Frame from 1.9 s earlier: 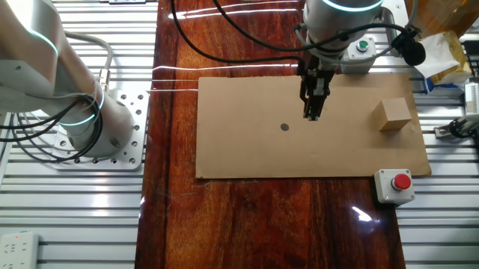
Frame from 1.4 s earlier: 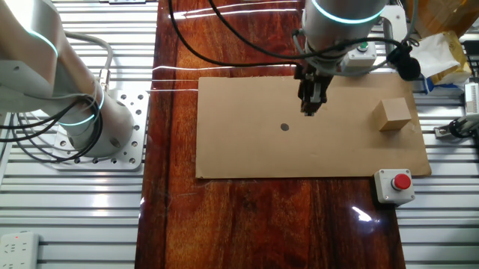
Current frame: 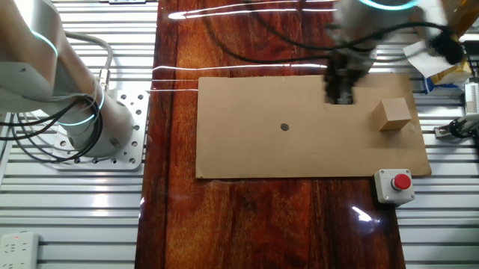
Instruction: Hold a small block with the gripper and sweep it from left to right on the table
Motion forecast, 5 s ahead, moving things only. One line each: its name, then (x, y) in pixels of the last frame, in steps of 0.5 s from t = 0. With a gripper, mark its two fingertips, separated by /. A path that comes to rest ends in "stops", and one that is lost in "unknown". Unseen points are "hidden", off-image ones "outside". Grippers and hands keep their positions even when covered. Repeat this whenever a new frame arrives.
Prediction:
gripper: (327, 100)/(327, 100) (361, 107)/(361, 107) (376, 111)/(376, 111) (400, 101)/(400, 101) (404, 98)/(404, 98) (403, 101)/(403, 101) (401, 101)/(401, 103) (399, 100)/(401, 110) (398, 94)/(404, 118) (396, 89)/(404, 123) (396, 90)/(404, 124)

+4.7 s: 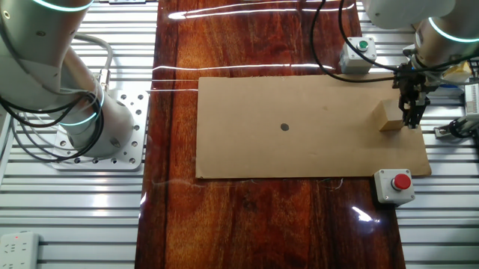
gripper: (396, 90)/(404, 123) (396, 90)/(404, 124) (396, 90)/(404, 124) (396, 90)/(404, 124) (392, 94)/(401, 128) (392, 95)/(401, 129) (390, 100)/(398, 133) (390, 99)/(398, 133) (391, 106)/(396, 128) stops

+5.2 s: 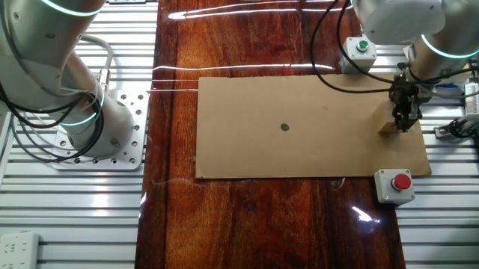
gripper: (391, 108)/(396, 127) (390, 109)/(395, 128) (388, 110)/(393, 129) (387, 109)/(391, 129) (387, 109)/(392, 128) (388, 110)/(392, 129) (387, 109)/(391, 128) (390, 108)/(394, 127) (386, 109)/(390, 128) (385, 110)/(389, 130) (383, 111)/(387, 131)

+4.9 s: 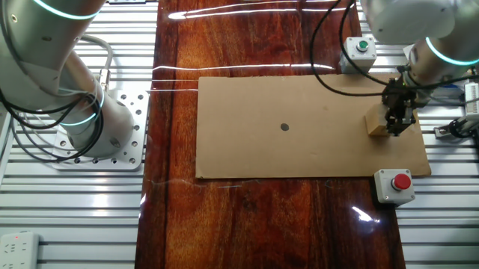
small wooden block: (382, 120) (379, 120) (373, 122) (368, 123) (362, 124) (351, 125) (343, 126) (335, 126) (326, 126) (317, 125) (307, 124)
gripper: (383, 111)/(386, 131) (379, 112)/(383, 132) (374, 114)/(377, 133) (367, 115)/(371, 134) (360, 115)/(363, 135) (350, 117)/(354, 136) (345, 117)/(346, 137) (335, 118)/(337, 137) (326, 117)/(328, 137) (319, 117)/(320, 137) (308, 117)/(310, 136)

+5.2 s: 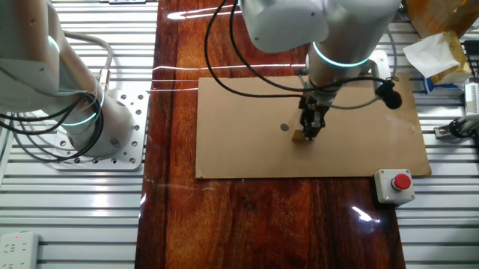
small wooden block: (303, 124) (296, 124) (289, 122) (283, 121) (278, 119) stops
gripper: (303, 116)/(305, 136) (294, 115)/(295, 135) (288, 113)/(289, 133) (280, 112)/(281, 131) (276, 111)/(276, 130) (274, 111)/(274, 130) (275, 111)/(275, 131) (274, 114)/(275, 134) (275, 107)/(277, 134) (280, 95)/(283, 130) (295, 93)/(298, 126)

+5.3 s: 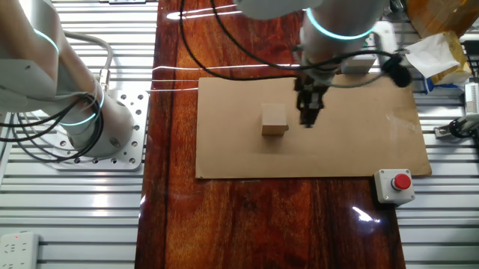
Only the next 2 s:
gripper: (301, 90)/(305, 124) (338, 93)/(341, 115) (342, 95)/(344, 110) (342, 103)/(342, 103) (342, 103)/(342, 103)

